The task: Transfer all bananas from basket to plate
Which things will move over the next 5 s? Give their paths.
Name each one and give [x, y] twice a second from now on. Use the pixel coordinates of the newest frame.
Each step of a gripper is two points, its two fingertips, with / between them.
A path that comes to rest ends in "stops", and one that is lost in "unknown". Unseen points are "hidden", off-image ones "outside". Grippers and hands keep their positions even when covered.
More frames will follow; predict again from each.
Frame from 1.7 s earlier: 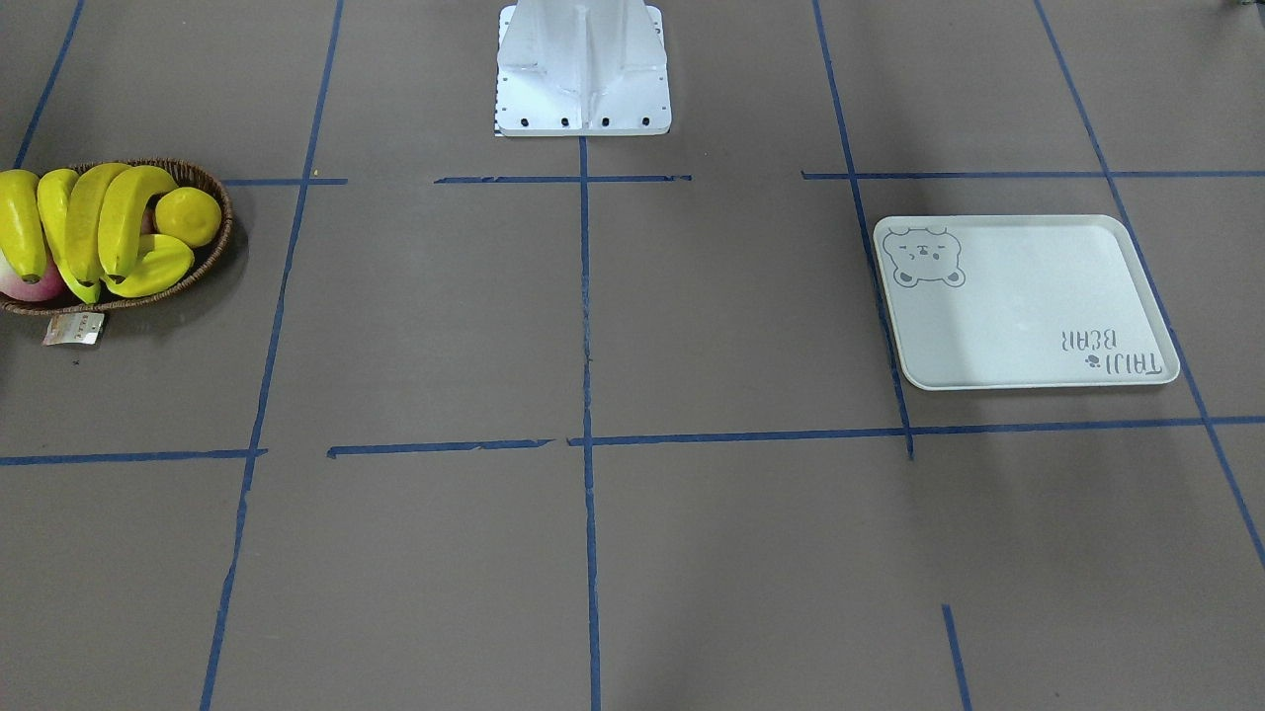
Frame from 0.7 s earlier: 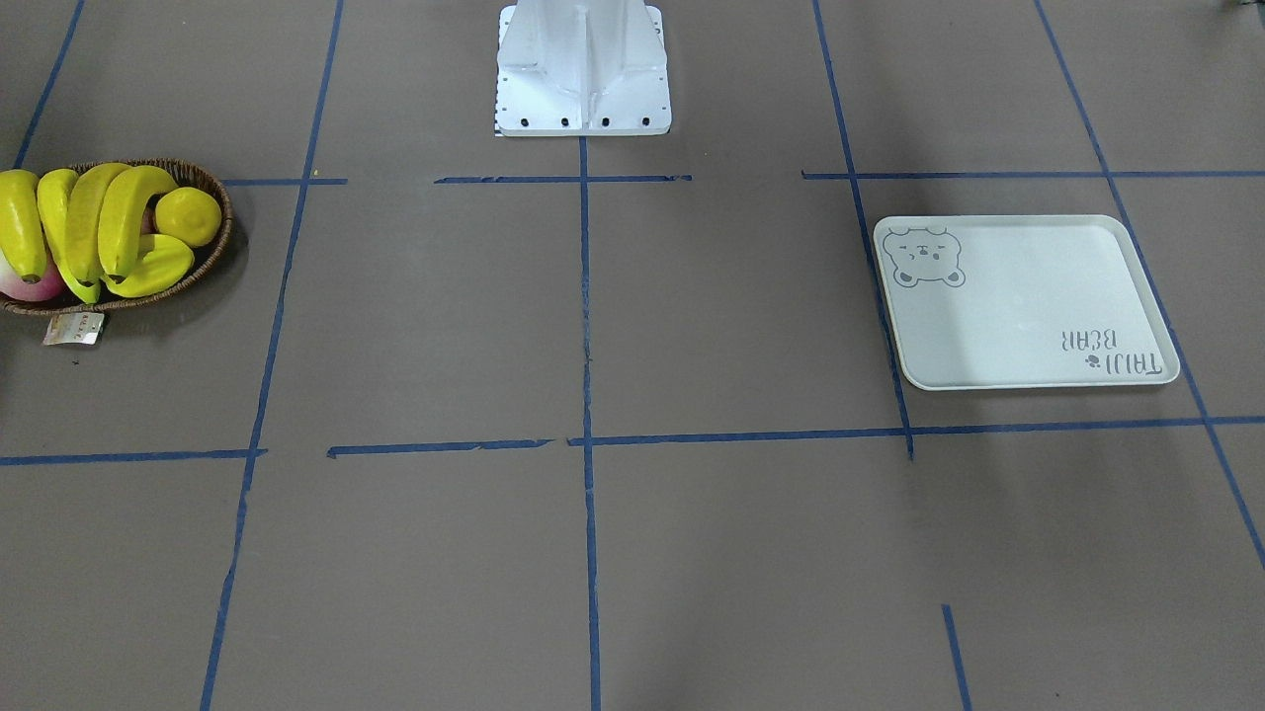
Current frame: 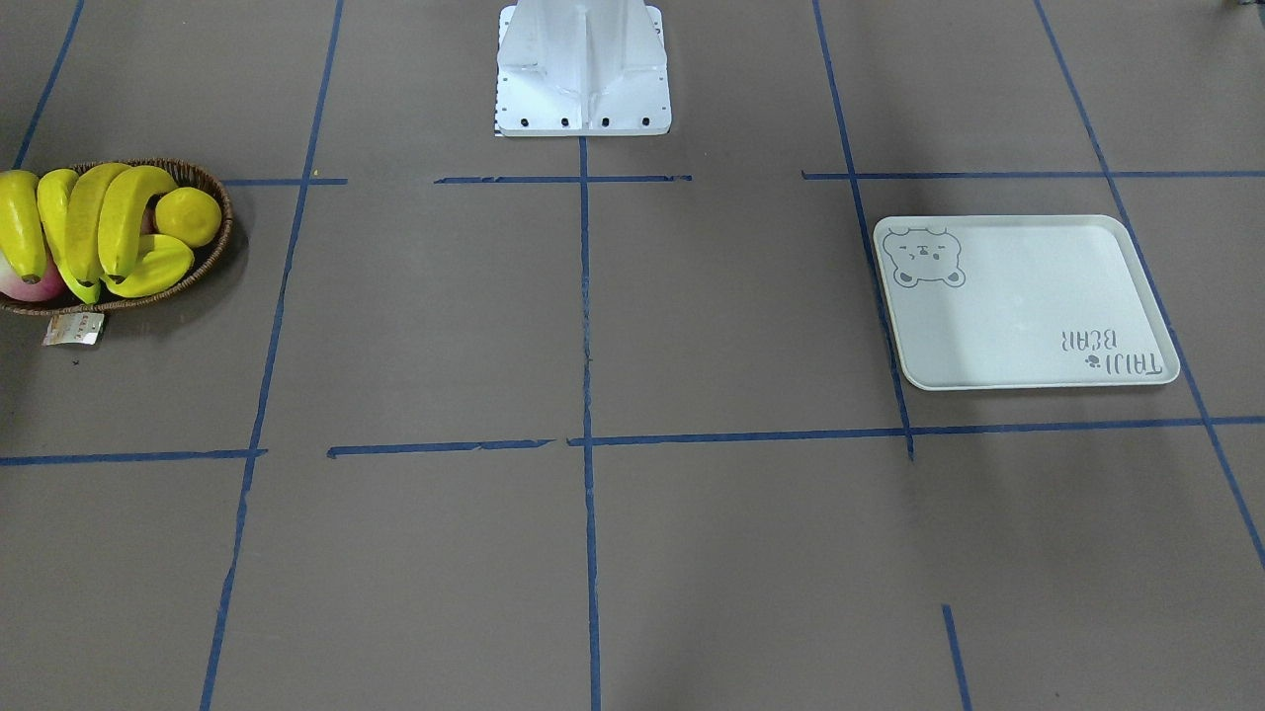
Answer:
yellow banana: [18, 221] [18, 221] [18, 221] [18, 221] [18, 221] [17, 223] [16, 225] [16, 227] [10, 223] [5, 190] [2, 162]
robot's right gripper: outside outside outside outside [8, 158]/outside [38, 165]/outside [39, 178]/outside [41, 191]/outside [34, 192]/[2, 203] [22, 170]/outside outside

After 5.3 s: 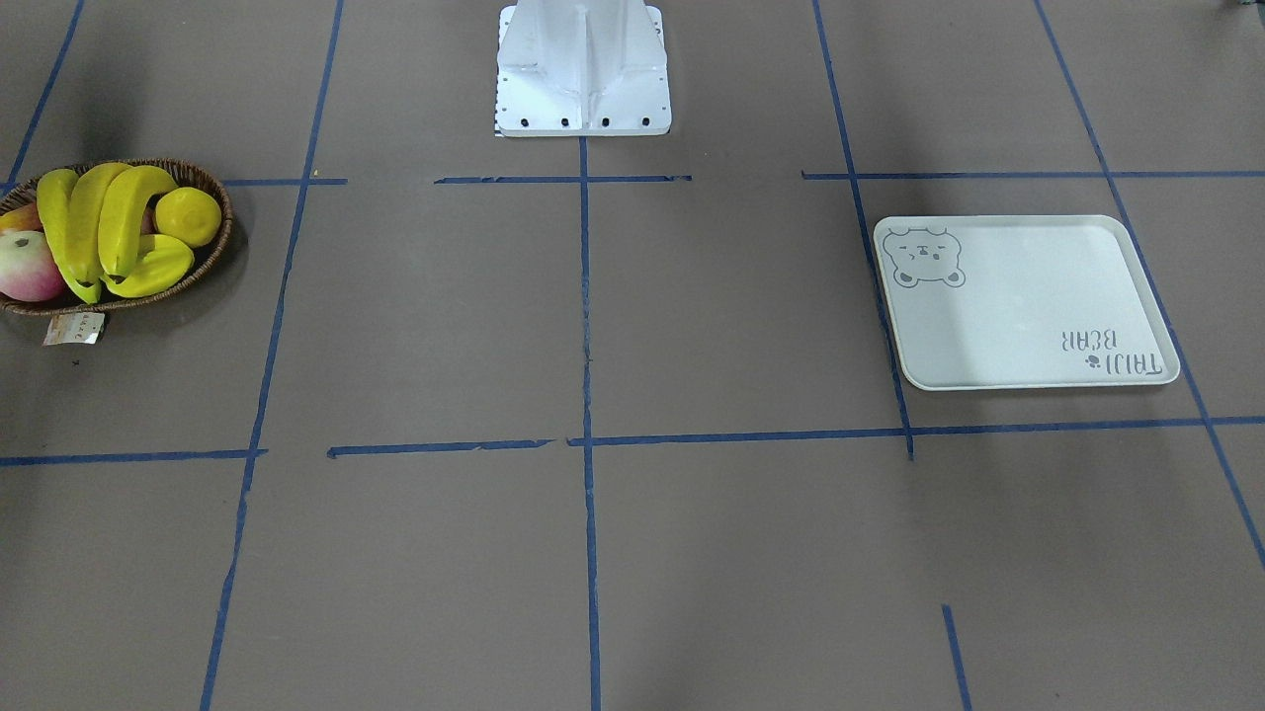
yellow banana: hidden hidden hidden [375, 231] [542, 189] [571, 179] [600, 169] [613, 162] [613, 157] [639, 172] [725, 231]
robot's left gripper: outside outside outside/[1226, 271] [1062, 324]/[1004, 303] [894, 306]/[842, 280] [734, 250]/[688, 226] [651, 198]/[604, 173] [617, 176]/[575, 153] [604, 175]/[583, 164] [609, 181]/[588, 171] [714, 256]/[694, 254]
robot's right gripper: outside outside [159, 243]/[122, 254] [427, 183]/[391, 194] [571, 151]/[537, 162] [625, 135]/[592, 147] [637, 124]/[604, 137] [639, 122]/[606, 135] [639, 118]/[604, 133] [644, 89]/[570, 123] [587, 80]/[512, 116]

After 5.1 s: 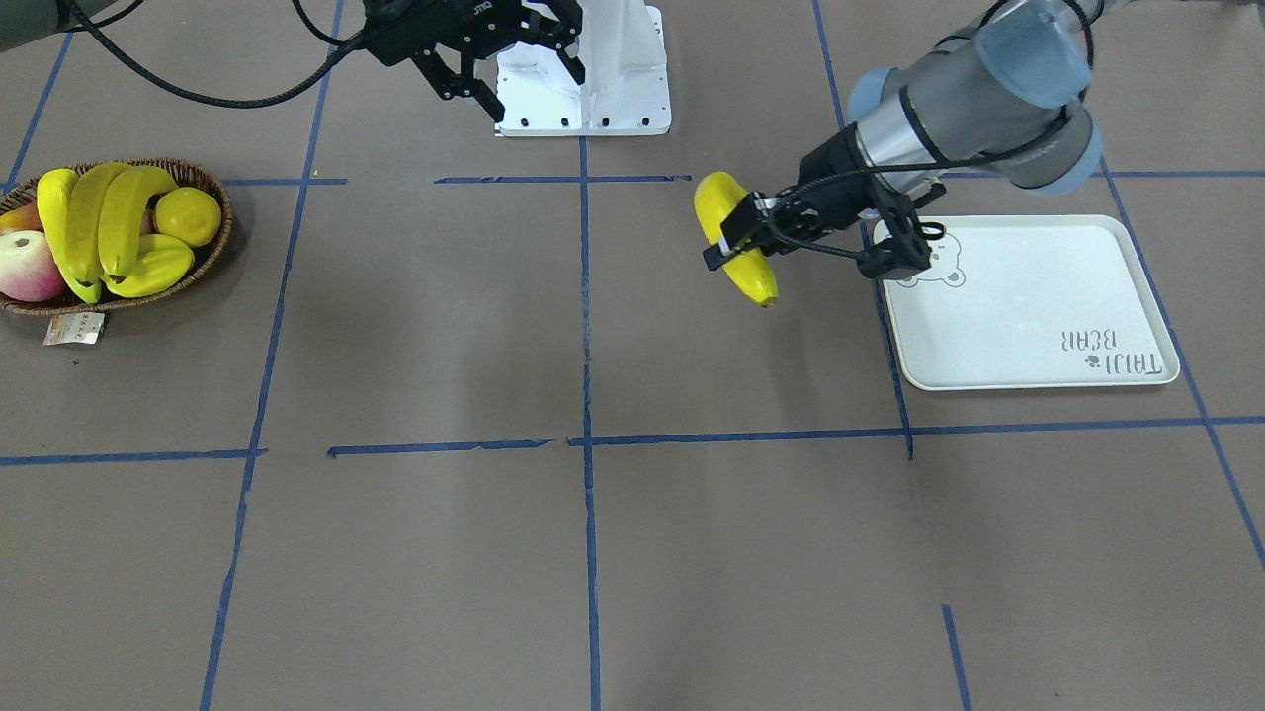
yellow banana: [733, 237] [931, 263] [1072, 280] [1092, 279] [1100, 287] [1101, 300] stops
robot's left gripper: [732, 265]/[712, 263] [956, 316]/[936, 318] [1082, 299]/[1061, 304] [1098, 295]/[1078, 303] [1106, 305]/[1085, 313] [1131, 299]/[1079, 312] [1123, 280]/[1065, 293] [1093, 274]/[1029, 288] [1064, 278]/[1000, 293] [1036, 277]/[972, 291] [1015, 276]/[951, 289]
robot's right gripper: [580, 82]/[505, 118] [528, 98]/[453, 129] [516, 113]/[442, 141] [516, 116]/[441, 143] [515, 117]/[441, 144] [513, 115]/[438, 143] [442, 133]/[370, 151] [304, 153]/[230, 156] [213, 165]/[137, 153] [183, 187]/[109, 168] [183, 196]/[110, 175]

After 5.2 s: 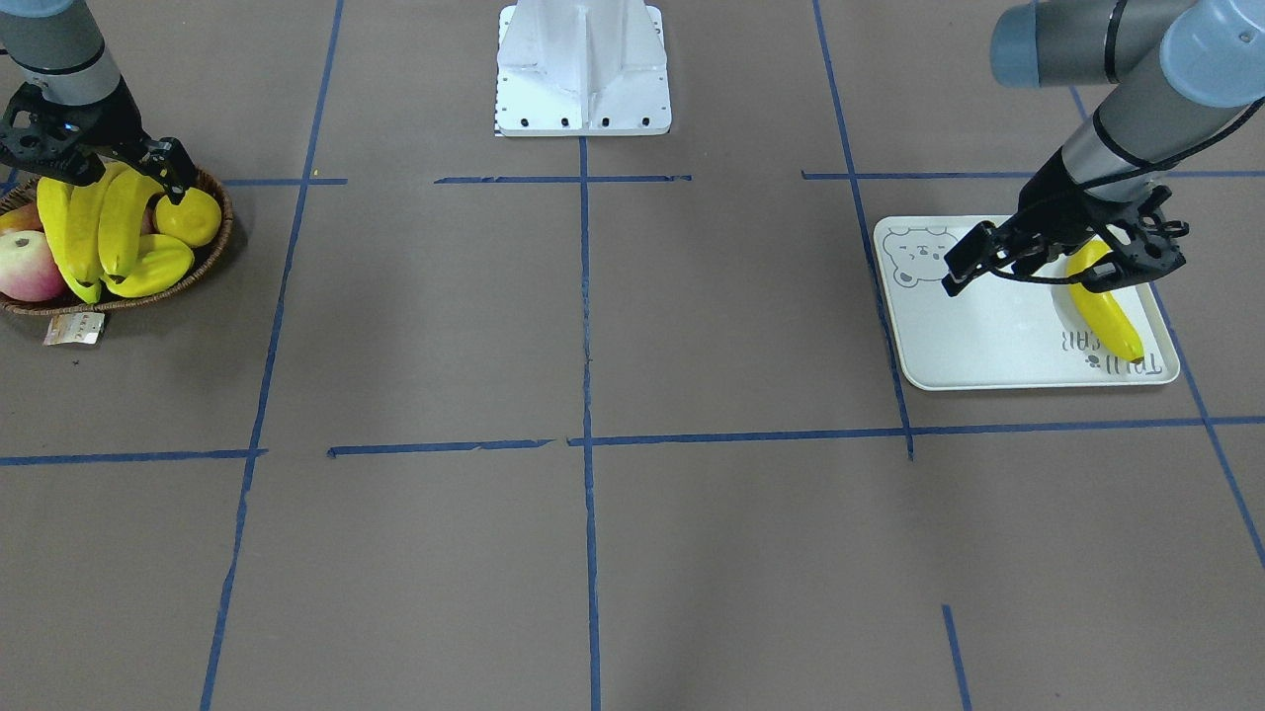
yellow banana: [126, 215] [126, 215] [127, 215] [131, 215] [134, 215] [136, 213] [135, 209] [146, 202] [201, 191] [333, 185] [465, 180]
robot's left gripper: [1013, 276]/[949, 289] [1009, 277]/[944, 289] [1007, 277]/[942, 289] [1007, 277]/[942, 289] [1007, 277]/[942, 289] [1007, 277]/[942, 290] [1006, 277]/[942, 289] [1006, 277]/[942, 289] [1005, 277]/[940, 289] [943, 278]/[876, 284] [818, 250]/[752, 240]
robot's right gripper: [182, 199]/[109, 178] [179, 205]/[107, 182] [178, 205]/[113, 184] [180, 202]/[119, 184] [179, 201]/[123, 184] [173, 198]/[140, 188] [173, 197]/[142, 188] [170, 183]/[140, 174] [227, 172]/[198, 168] [364, 179]/[334, 184] [502, 155]/[471, 167]

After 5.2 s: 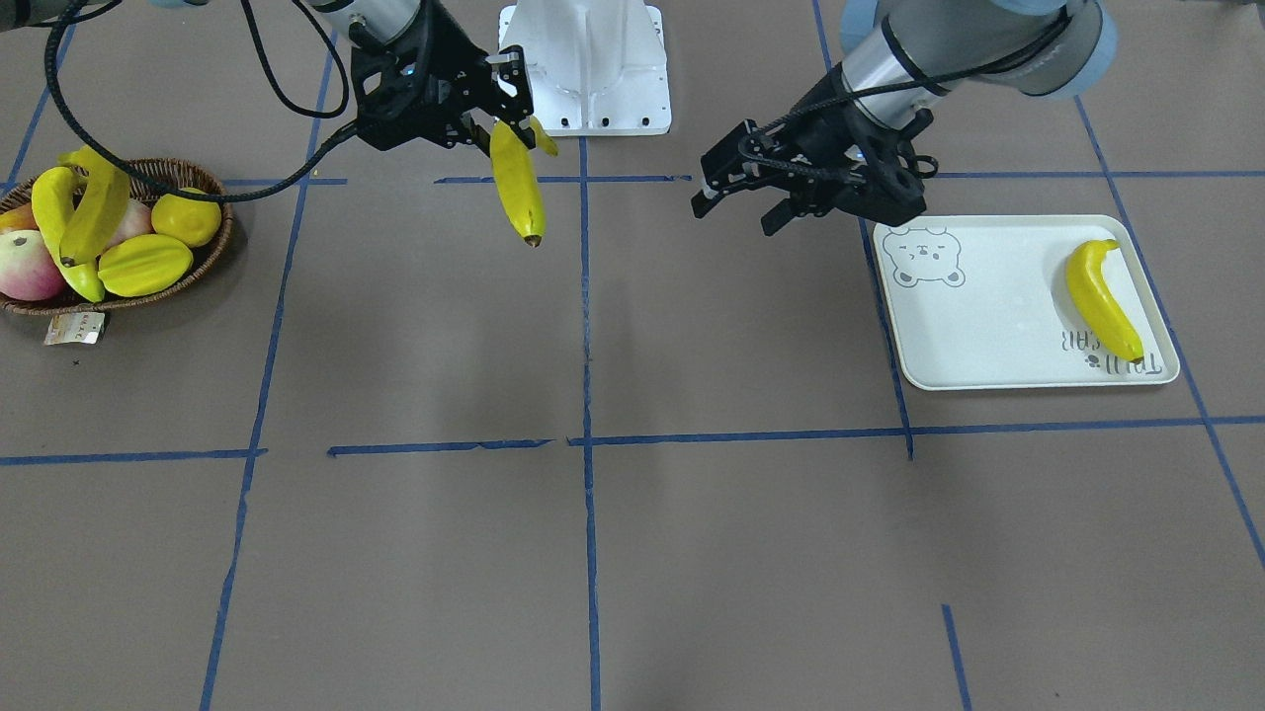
yellow banana: [516, 178] [541, 170] [566, 162] [579, 158] [580, 159] [581, 160] [655, 193] [766, 242] [875, 271] [981, 272] [1025, 282]
robot's left gripper: [762, 228]/[698, 211] [675, 190]/[611, 161] [629, 197]/[568, 165] [604, 190]/[546, 158] [580, 175]/[549, 158] [576, 173]/[554, 162] [602, 208]/[581, 200] [745, 280]/[724, 280] [899, 288]/[877, 292] [994, 286]/[973, 292] [1059, 306]/[1038, 312]
robot's right gripper: [534, 144]/[503, 156] [579, 129]/[548, 143] [590, 122]/[560, 138] [590, 122]/[560, 138] [589, 124]/[559, 140] [600, 112]/[548, 138] [603, 81]/[530, 122] [583, 76]/[511, 117] [568, 90]/[495, 128] [563, 101]/[490, 137] [558, 107]/[486, 142]

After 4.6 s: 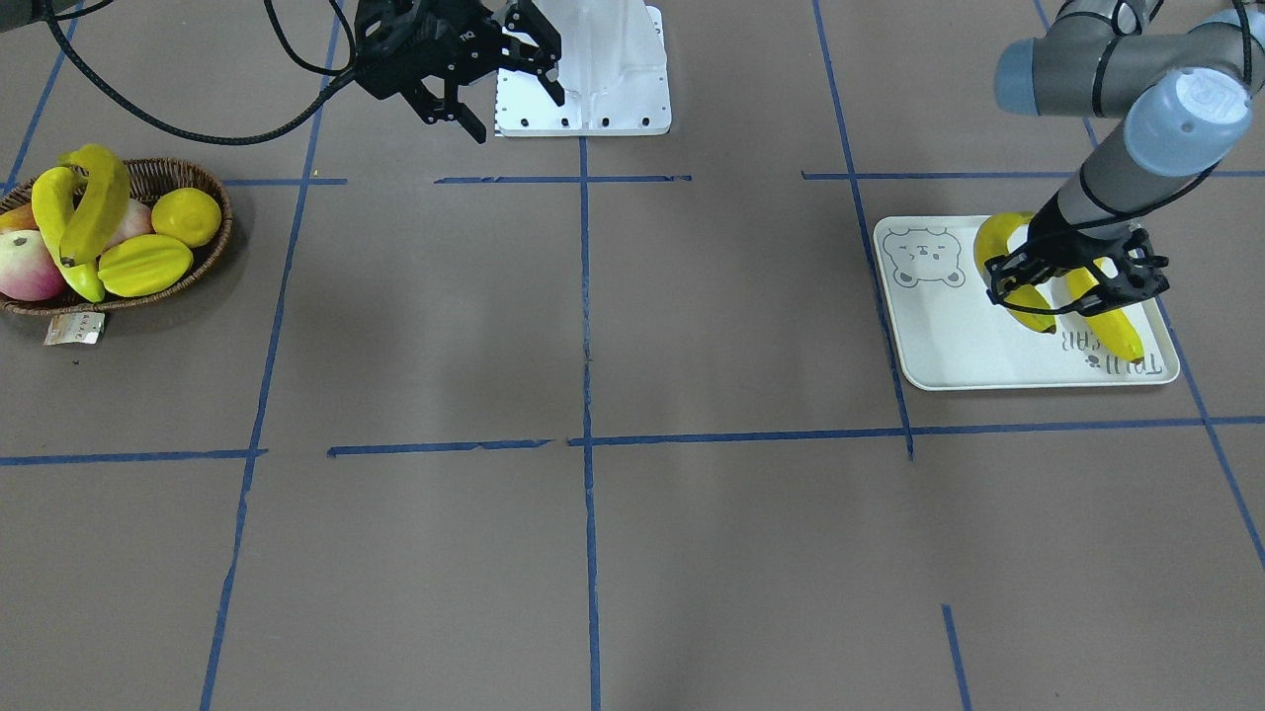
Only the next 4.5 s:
yellow banana: [1008, 273] [1031, 286] [1053, 299] [1071, 310] stops
robot's left gripper: [1015, 292]/[994, 298] [1066, 307]/[1045, 314] [1079, 306]/[1048, 317] [1091, 299]/[1027, 318] [1058, 294]/[992, 308] [984, 276]/[922, 291] [938, 255]/[877, 268] [927, 249]/[866, 263] [924, 244]/[863, 256] [920, 243]/[859, 255]
robot's right gripper: [562, 103]/[489, 138] [558, 108]/[485, 142] [556, 111]/[483, 145] [530, 127]/[457, 157] [383, 164]/[311, 176] [264, 173]/[188, 172] [173, 173]/[88, 167] [151, 169]/[61, 158] [172, 168]/[87, 158] [158, 180]/[74, 168]

